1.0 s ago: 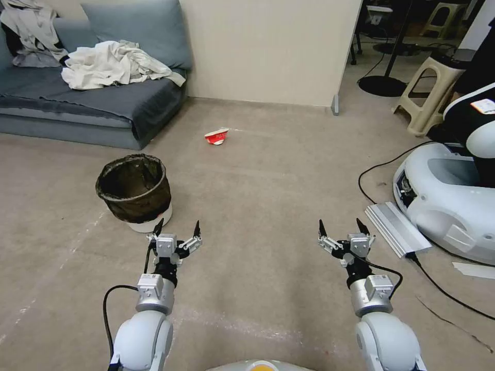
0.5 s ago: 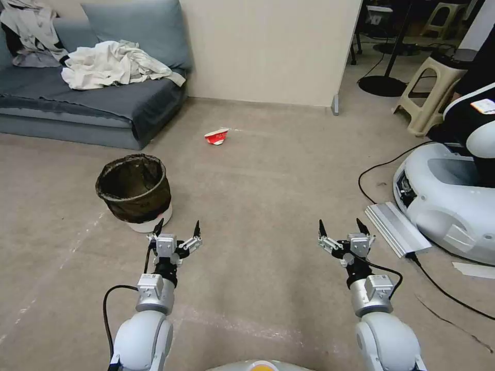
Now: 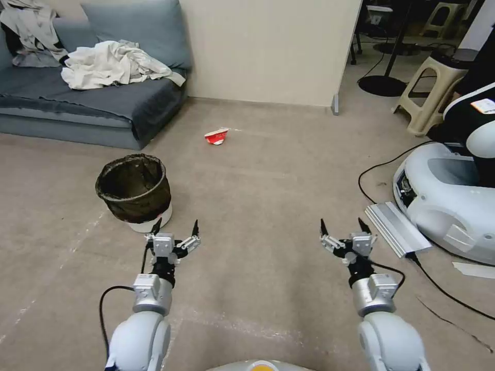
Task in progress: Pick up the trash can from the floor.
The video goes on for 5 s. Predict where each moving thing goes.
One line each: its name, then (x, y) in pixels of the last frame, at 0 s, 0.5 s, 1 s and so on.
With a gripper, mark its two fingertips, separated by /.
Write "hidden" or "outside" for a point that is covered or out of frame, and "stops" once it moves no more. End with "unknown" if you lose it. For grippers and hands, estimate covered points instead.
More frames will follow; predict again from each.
white trash can with black liner: (136, 192) (136, 192) (137, 192) (162, 185) (194, 177) (216, 174) (224, 175) (221, 189) (219, 204) (216, 223) (213, 242)
robot's left gripper: (160, 218)/(197, 219) (132, 214)/(175, 213) (131, 216)/(173, 215) (131, 217)/(174, 216) (130, 216)/(173, 215) (128, 214)/(171, 213) (128, 214)/(171, 213) (127, 215)/(171, 213) (126, 215)/(170, 213) (125, 215)/(168, 213) (123, 223)/(164, 217)
robot's right gripper: (362, 214)/(324, 214) (376, 198)/(335, 197) (375, 196)/(335, 195) (375, 194)/(335, 193) (374, 194)/(334, 193) (372, 194)/(332, 193) (370, 191)/(330, 192) (366, 191)/(327, 193) (364, 192)/(325, 194) (362, 192)/(324, 194) (360, 189)/(321, 192)

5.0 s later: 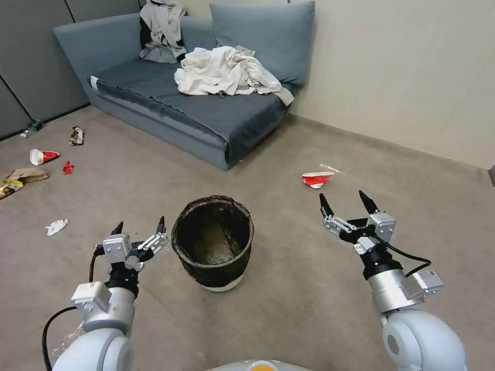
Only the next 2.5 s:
robot's left gripper: (123, 223)/(164, 217) (154, 247)/(187, 237) (162, 248)/(192, 239) (175, 243)/(192, 237) (183, 240)/(184, 239) (178, 235)/(179, 235)

